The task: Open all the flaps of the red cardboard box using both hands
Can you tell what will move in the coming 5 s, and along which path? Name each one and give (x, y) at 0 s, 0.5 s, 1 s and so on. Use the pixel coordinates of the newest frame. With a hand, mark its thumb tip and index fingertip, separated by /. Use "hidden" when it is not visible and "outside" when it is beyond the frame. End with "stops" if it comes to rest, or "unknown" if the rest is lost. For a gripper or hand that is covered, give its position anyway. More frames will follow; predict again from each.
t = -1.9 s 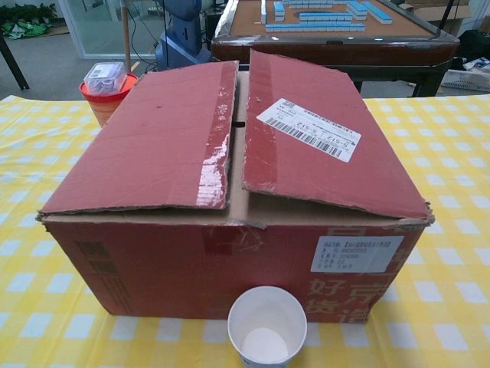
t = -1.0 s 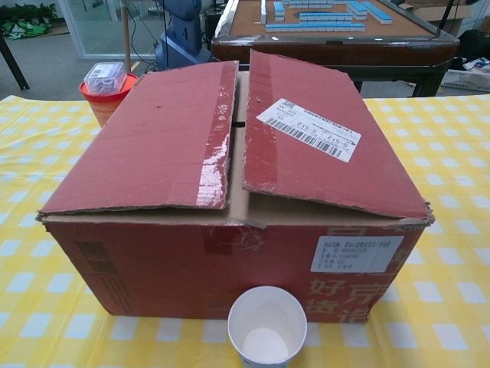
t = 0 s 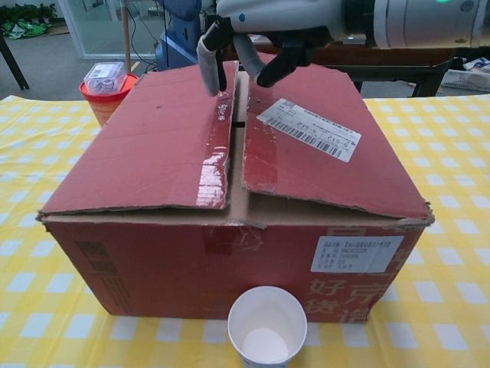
red cardboard box: (237, 192) (237, 191) (237, 190) (241, 185) (254, 175) (261, 175) (248, 189) (244, 192) stops
left robot hand: outside outside outside outside outside outside outside outside (145, 59)/(224, 79) (246, 129)/(277, 127) (247, 153)/(260, 141)
right robot hand: (239, 38)/(213, 95) (253, 44)/(237, 104) (274, 20)/(260, 86) (318, 1)/(298, 39) outside outside outside outside outside outside outside

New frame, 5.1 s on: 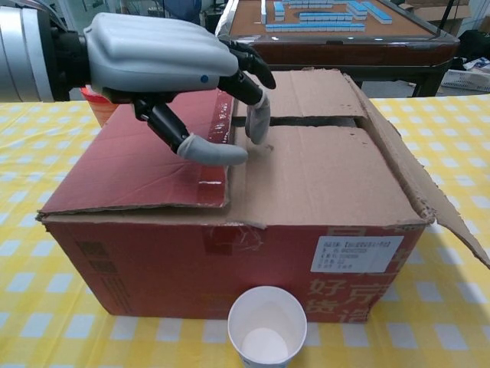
red cardboard box: (244, 192) (244, 192) (243, 191) (234, 183) (226, 184) (233, 191) (238, 193) stops
left robot hand: (247, 156)/(256, 143) (244, 152)/(233, 140) (223, 83)/(202, 78) (158, 24)/(133, 19) outside outside outside outside outside outside outside
right robot hand: outside outside outside outside outside outside outside (410, 72)/(358, 2) (364, 101)/(308, 26) (328, 119)/(273, 45) (316, 100)/(266, 23)

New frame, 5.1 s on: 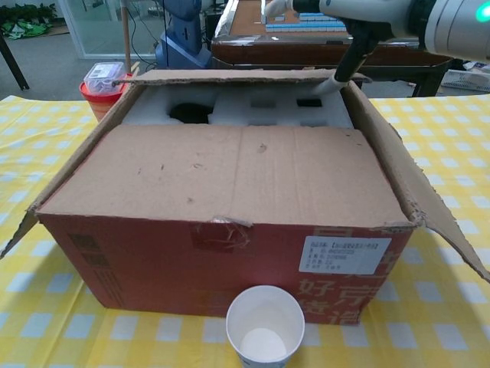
red cardboard box: (238, 193) (239, 171) (239, 168) (238, 188) (238, 193) stops
right robot hand: (314, 92)/(266, 14) outside outside outside (342, 5)/(312, 5) (358, 26)/(316, 35) (319, 101)/(307, 78) (306, 121)/(309, 104) (322, 71)/(311, 109) (335, 74)/(315, 126) (340, 78)/(320, 132)

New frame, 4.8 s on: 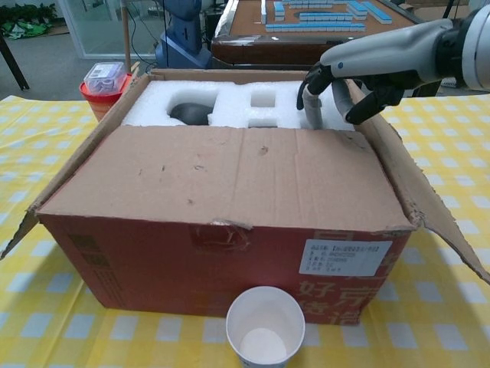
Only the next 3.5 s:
red cardboard box: (238, 194) (237, 195) (235, 196) (232, 189) (228, 160) (235, 153) (237, 188) (229, 230)
right robot hand: (337, 80)/(318, 133) (345, 76)/(322, 131) (357, 59)/(326, 118) (381, 26)/(333, 82) (402, 5)/(352, 48) (469, 19)/(411, 61) (441, 76)/(357, 95) (444, 42)/(375, 120)

